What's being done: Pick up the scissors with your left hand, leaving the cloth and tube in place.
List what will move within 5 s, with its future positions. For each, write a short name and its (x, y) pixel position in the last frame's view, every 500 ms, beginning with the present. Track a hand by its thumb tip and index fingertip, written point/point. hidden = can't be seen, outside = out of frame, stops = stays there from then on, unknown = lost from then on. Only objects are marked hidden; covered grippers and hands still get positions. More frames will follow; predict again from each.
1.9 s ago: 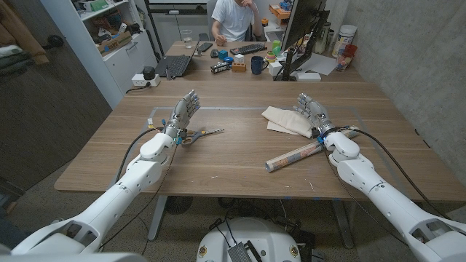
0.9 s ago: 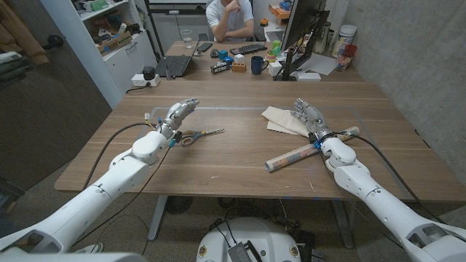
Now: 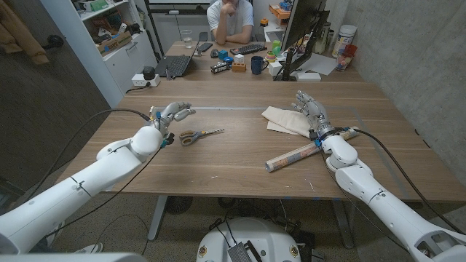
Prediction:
left robot hand: (194, 111)/(191, 105) (191, 114)/(186, 105) (185, 122)/(183, 106) (181, 126)/(179, 110) (178, 129)/(176, 114) (178, 127)/(175, 113) (178, 126)/(175, 111) (181, 129)/(177, 115) (183, 132)/(179, 119) (186, 134)/(181, 123) (188, 136)/(183, 126)
right robot hand: (292, 105)/(299, 92) (291, 98)/(298, 84) (290, 92)/(296, 77) (288, 87)/(294, 72) (287, 83)/(293, 68) (286, 81)/(292, 66) (286, 79)/(292, 65) (287, 79)/(293, 65) (288, 79)/(293, 65) stops

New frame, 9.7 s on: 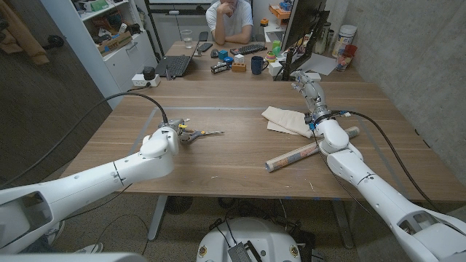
grey and yellow scissors: (196, 135) (196, 135) (197, 135) (197, 135) (197, 135) (198, 135) (199, 135) (198, 132) (198, 127) (196, 121) (194, 112)
left robot hand: (187, 138)/(183, 130) (188, 139)/(185, 130) (189, 141)/(185, 131) (190, 142)/(186, 133) (191, 144)/(187, 134) (192, 144)/(187, 135) (193, 145)/(188, 135) (192, 142)/(188, 132) (191, 136)/(186, 127) (189, 130)/(184, 121) (186, 124)/(181, 112)

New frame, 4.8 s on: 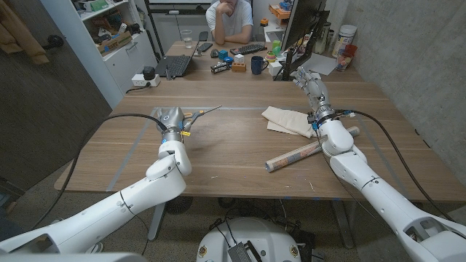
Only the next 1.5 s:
grey and yellow scissors: (195, 116) (193, 105) (190, 93) (188, 89)
left robot hand: (187, 127)/(183, 116) (183, 120)/(179, 106) (180, 111)/(174, 95) (178, 107)/(172, 91)
right robot hand: (293, 81)/(299, 68) (292, 75)/(299, 63) (292, 73)/(298, 59) (291, 72)/(297, 56)

